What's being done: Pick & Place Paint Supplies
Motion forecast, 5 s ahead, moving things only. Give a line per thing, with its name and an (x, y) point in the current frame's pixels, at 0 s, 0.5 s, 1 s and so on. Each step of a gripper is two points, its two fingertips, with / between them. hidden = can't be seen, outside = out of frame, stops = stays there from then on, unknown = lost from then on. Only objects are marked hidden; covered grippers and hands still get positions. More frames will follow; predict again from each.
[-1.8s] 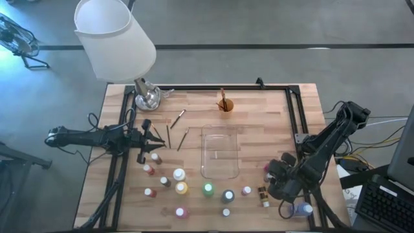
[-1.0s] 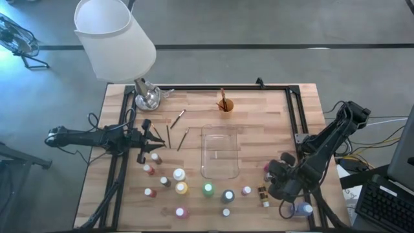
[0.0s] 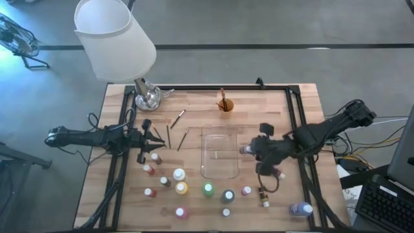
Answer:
dark paint bottle with white cap: (246, 150) (238, 142) (230, 135) (226, 135) hidden hidden (228, 135) stops
robot's right gripper: (249, 152)/(249, 146) (237, 139)/(237, 134) (229, 136)/(229, 132) (227, 136)/(228, 132) (227, 138)/(227, 133) (228, 139)/(229, 131) (235, 135)/(236, 128) (255, 160)/(255, 151) (260, 190)/(260, 181) (253, 194)/(254, 184) (247, 194)/(248, 184)

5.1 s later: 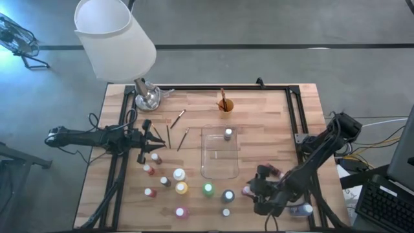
purple paint bottle with white cap: (246, 191) (247, 190) (253, 185) (249, 160) (232, 142) (225, 137) (221, 134) hidden hidden (220, 135) (219, 134)
robot's right gripper: (246, 194)/(247, 183) (244, 192)/(245, 185) (251, 188)/(252, 183) (247, 161)/(248, 155) (230, 143)/(231, 138) (221, 139)/(223, 134) (218, 132)/(220, 128) (217, 133)/(219, 129) (218, 134)/(220, 130) (218, 135)/(221, 130) (217, 132)/(220, 126)

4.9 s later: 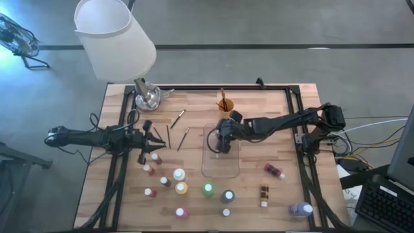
brown paint bottle with white cap: (265, 196) (263, 196) (264, 196) (264, 196) (264, 196) (264, 196) (264, 196) (264, 196) (263, 196) (263, 196) (260, 187)
robot's right gripper: (217, 133)/(219, 127) (220, 133)/(221, 130) (254, 153)/(254, 153) (272, 175)/(273, 173) (273, 191)/(275, 187) (264, 201)/(268, 195) (261, 198)/(268, 194) (261, 203)/(269, 199) (262, 207)/(270, 204) (261, 202)/(268, 200) (258, 194)/(265, 191)

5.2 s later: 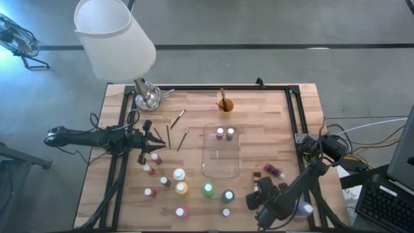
brown paint bottle with white cap: (257, 182) (261, 181) (261, 178) (261, 176) (262, 175) (262, 175) (258, 167) (239, 147) hidden hidden (226, 123)
robot's right gripper: (259, 192)/(265, 190) (256, 195)/(263, 193) (256, 189)/(265, 186) (262, 186)/(271, 183) (261, 182)/(269, 179) (262, 183)/(266, 181) (263, 173)/(267, 170) (245, 154)/(248, 150) (232, 139)/(232, 134) (231, 132)/(229, 127) (231, 113)/(227, 111)

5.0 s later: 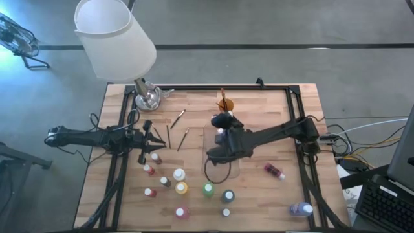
brown paint bottle with white cap: (226, 123) (234, 134) (238, 145) (225, 148) (213, 150) (206, 150) (200, 152) (196, 158) (193, 161) (189, 158) (188, 155)
robot's left gripper: (166, 144)/(165, 147) (166, 144)/(165, 147) (166, 144)/(165, 147) (165, 142)/(165, 145) (165, 140)/(163, 143) (168, 143)/(164, 147) (176, 151)/(173, 154) (182, 156)/(179, 159) (186, 159)/(184, 161) (188, 162)/(187, 164) (188, 164)/(187, 165)
robot's right gripper: (231, 113)/(227, 111) (247, 134)/(247, 129) (248, 150)/(248, 145) (236, 155)/(235, 150) (224, 151)/(222, 146) (216, 143)/(214, 139) (210, 149)/(208, 145) (203, 150)/(202, 147) (200, 154)/(198, 151) (196, 150)/(194, 147) (196, 148)/(194, 145)

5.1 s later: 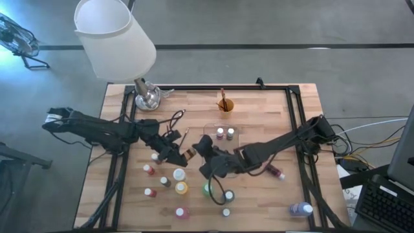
brown paint bottle with white cap: (188, 155) (190, 153) (193, 134) (198, 135) (202, 135) stops
robot's left gripper: (188, 164)/(187, 165) (188, 162)/(187, 164) (195, 137)/(195, 142) (204, 130)/(205, 137) (210, 134)/(211, 141) stops
robot's right gripper: (196, 148)/(194, 145) (206, 144)/(204, 137) (226, 151)/(226, 142) (220, 153)/(219, 143) (213, 143)/(214, 131) (211, 138)/(212, 126) (206, 141)/(208, 128) (206, 137)/(206, 128) stops

